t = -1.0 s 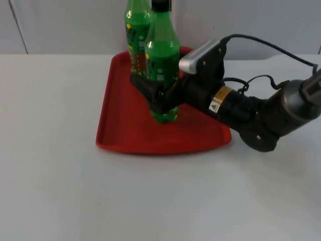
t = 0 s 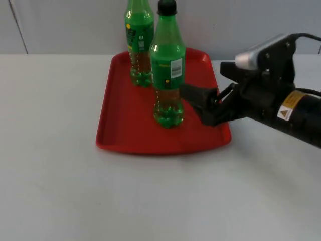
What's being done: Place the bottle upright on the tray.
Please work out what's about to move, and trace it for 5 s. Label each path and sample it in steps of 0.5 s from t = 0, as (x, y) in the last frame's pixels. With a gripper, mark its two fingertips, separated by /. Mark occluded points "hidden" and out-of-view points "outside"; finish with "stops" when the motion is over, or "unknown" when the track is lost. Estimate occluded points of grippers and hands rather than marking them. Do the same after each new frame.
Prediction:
robot's right gripper: (189, 88)/(219, 72) (227, 81)/(262, 70) (286, 52)/outside (280, 43)/outside (231, 106)/(273, 80) (265, 79)/(304, 52) outside outside outside outside outside

